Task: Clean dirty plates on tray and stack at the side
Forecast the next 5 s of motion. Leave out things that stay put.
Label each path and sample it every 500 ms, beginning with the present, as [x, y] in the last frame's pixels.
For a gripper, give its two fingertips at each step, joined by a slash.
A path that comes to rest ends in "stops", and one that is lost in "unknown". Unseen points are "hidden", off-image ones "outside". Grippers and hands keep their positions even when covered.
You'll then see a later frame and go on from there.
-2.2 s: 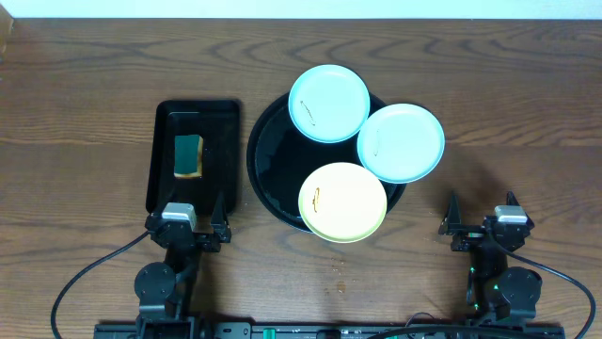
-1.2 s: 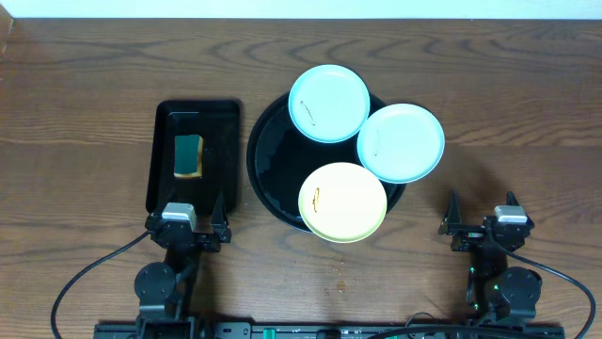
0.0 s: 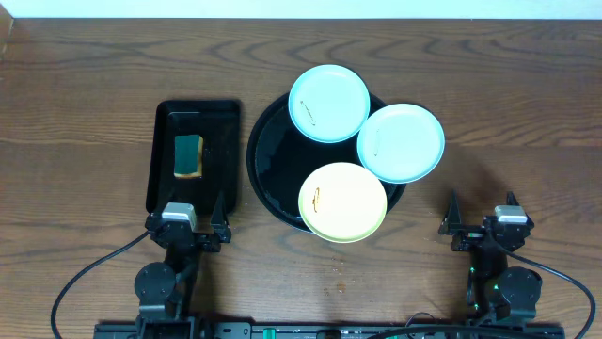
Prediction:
robot's left gripper: [178, 190]/[222, 194] [178, 190]/[222, 194] [179, 190]/[222, 194] [179, 190]/[222, 194] [181, 190]/[223, 193] [174, 179]/[219, 180] [180, 134]/[226, 131] [163, 155]/[209, 149] [161, 153]/[202, 146] [157, 153]/[198, 143] [157, 151]/[197, 142]
robot's right gripper: [453, 191]/[506, 193] [453, 191]/[506, 193] [453, 191]/[506, 193] [453, 191]/[506, 193] [453, 191]/[506, 193] [449, 193]/[500, 195] [446, 183]/[497, 186] [420, 181]/[448, 183] [387, 211]/[416, 214] [375, 215]/[388, 217] [383, 196]/[383, 196]

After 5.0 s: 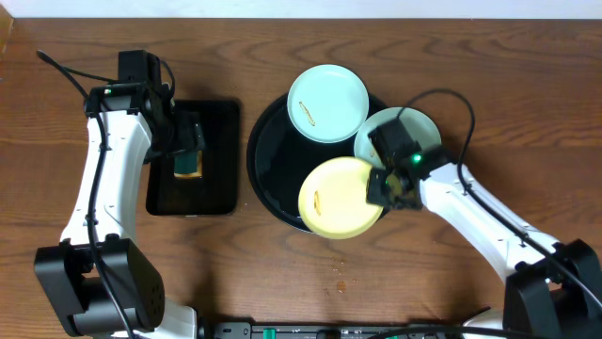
yellow plate: [342, 198] [344, 180] [341, 184] [339, 183] [339, 182] [338, 181] [338, 181] [338, 181] [337, 179] [337, 170] [339, 160]
green and yellow sponge: [188, 156] [188, 156] [188, 156] [190, 156] [196, 166] [201, 183] [201, 181] [202, 179] [199, 173] [189, 150] [182, 129]
robot's left gripper: [157, 151]/[197, 142] [163, 160]/[202, 151] [169, 155]/[206, 147] [177, 166]/[207, 159] [197, 176]/[204, 174] [185, 180]/[217, 170] [193, 173]/[211, 167] [189, 184]/[216, 175] [201, 177]/[203, 176] [185, 140]/[187, 140] [179, 131]/[181, 130]
robot's right gripper: [383, 196]/[383, 196] [386, 169]/[386, 169] [381, 175]/[381, 175] [378, 174]/[378, 174] [378, 174]/[378, 174] [378, 173]/[378, 173] [377, 172]/[377, 172] [377, 172]/[377, 172] [377, 172]/[377, 172] [375, 156]/[375, 156] [379, 147]/[379, 147]

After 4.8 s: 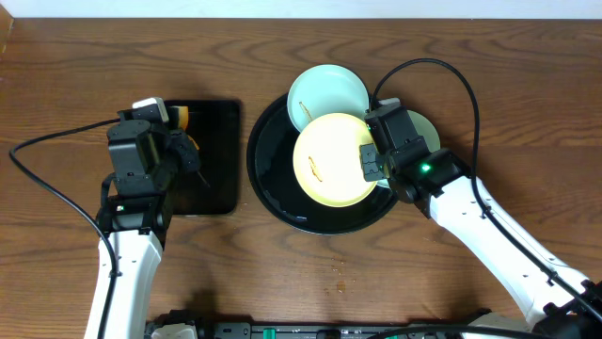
yellow plate: [338, 160] [338, 164] [334, 179] [332, 180] [330, 185] stops
light blue plate: [397, 149] [397, 149] [397, 149] [397, 149] [397, 149] [397, 149] [397, 149] [397, 149] [396, 146] [404, 144] [419, 141]
green and yellow sponge: [182, 129] [184, 129] [194, 134] [210, 137] [267, 156] [302, 178] [305, 180] [307, 181] [308, 181] [315, 184] [326, 189]
robot's left gripper: [179, 131]/[181, 130] [180, 130]/[182, 129] [195, 135]/[197, 134] [198, 131]/[200, 130] [266, 158]/[268, 158] [303, 181]/[305, 181] [306, 184]/[308, 185] [303, 182]/[305, 183] [305, 182]/[307, 183] [312, 185]/[314, 186] [314, 187]/[316, 188]
robot's right gripper: [378, 147]/[378, 147] [382, 152]/[382, 152] [373, 177]/[373, 177] [372, 177]/[372, 177] [370, 184]/[370, 184] [370, 185]/[370, 185] [370, 185]/[370, 185] [369, 186]/[369, 186] [370, 189]/[370, 189] [370, 194]/[370, 194] [370, 194]/[370, 194]

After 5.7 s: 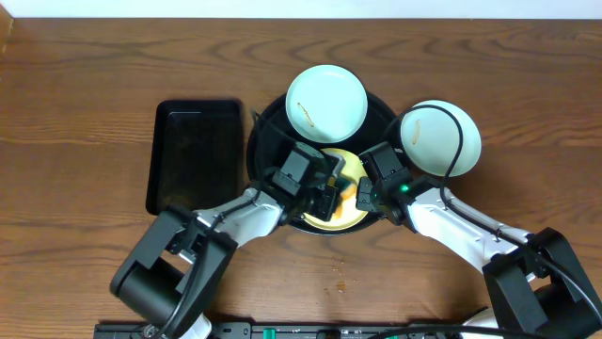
yellow plate: [331, 188] [334, 170] [337, 151] [340, 132] [340, 111] [344, 115] [414, 112] [485, 110] [539, 109] [528, 115] [516, 121]
green and yellow sponge: [340, 196] [292, 181] [244, 166] [196, 152] stops
robot's left gripper: [341, 199]/[343, 200] [341, 148]/[342, 149] [233, 136]/[234, 136] [195, 152]/[197, 151] [195, 153]/[197, 152] [196, 156]/[198, 156] [197, 162]/[199, 161] [196, 159]/[198, 158] stops
robot's right gripper: [370, 194]/[370, 194] [370, 195]/[370, 195] [367, 167]/[367, 167] [372, 114]/[372, 114] [361, 103]/[361, 103] [362, 104]/[362, 104] [358, 115]/[358, 115] [496, 92]/[496, 92] [577, 137]/[577, 137] [542, 135]/[560, 155] [472, 136]/[485, 143]

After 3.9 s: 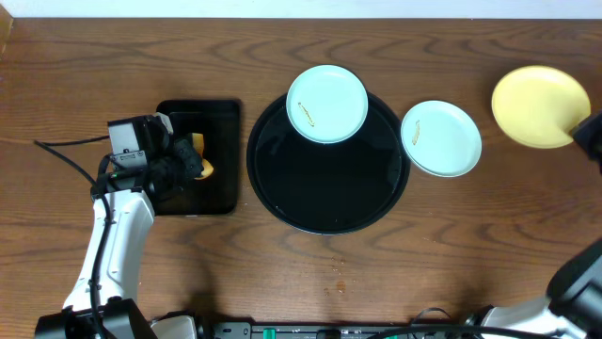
yellow plate: [541, 107] [530, 114] [519, 120] stops
light blue plate: [441, 138] [441, 138] [441, 138] [441, 139] [442, 140] [442, 140] [442, 140] [431, 138] [388, 147] [343, 168] [334, 175]
green and yellow sponge: [197, 156] [197, 156] [197, 156] [197, 157] [197, 157] [197, 157] [197, 157] [197, 157] [196, 157] [207, 153] [237, 146]
robot's left gripper: [196, 157]/[198, 156] [196, 157]/[198, 156] [196, 157]/[198, 156] [196, 157]/[198, 156] [196, 158]/[198, 157] [196, 158]/[198, 157] [196, 158]/[198, 157] [196, 158]/[198, 157] [196, 158]/[198, 157] [194, 152]/[196, 151] [227, 143]/[229, 143]
robot's right gripper: [585, 128]/[585, 128] [548, 137]/[567, 156] [490, 127]/[503, 136] [462, 147]/[475, 154] [461, 142]/[474, 149] [460, 140]/[475, 146] [472, 150]/[485, 156] [473, 159]/[473, 159] [419, 130]/[419, 130] [373, 161]/[373, 161] [373, 168]/[373, 168]

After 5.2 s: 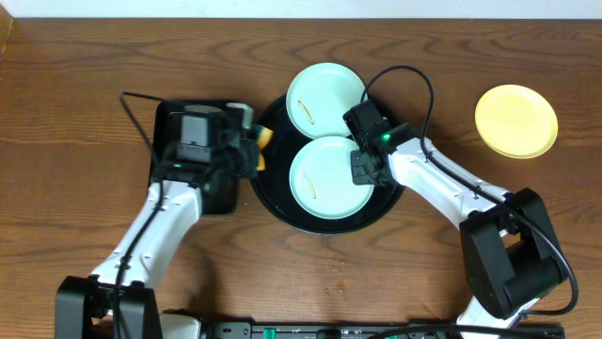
light blue plate: [332, 178] [332, 180] [330, 180] [329, 180] [327, 180] [327, 180] [327, 180] [327, 180] [333, 164] [351, 127] [356, 107]
green and yellow sponge: [258, 148] [304, 169] [308, 166] [307, 171] [306, 177] [310, 183] [322, 195] [298, 150] [255, 124] [207, 132] [202, 141]
robot's left gripper: [255, 147]/[257, 148] [301, 168]/[302, 168] [304, 164]/[306, 165] [301, 173]/[303, 174] [303, 178]/[305, 178] [308, 185]/[310, 186] [319, 198]/[320, 199] [328, 187]/[329, 187] [245, 109]/[246, 109] [209, 140]/[211, 139] [202, 142]/[203, 141]
robot's right gripper: [373, 171]/[373, 171] [371, 178]/[377, 178] [369, 176]/[369, 176] [367, 177]/[367, 177] [366, 177]/[366, 177] [366, 177]/[366, 177] [366, 177]/[366, 177] [366, 177]/[366, 177] [369, 177]/[369, 177] [398, 105]/[398, 105] [377, 94]/[377, 94]

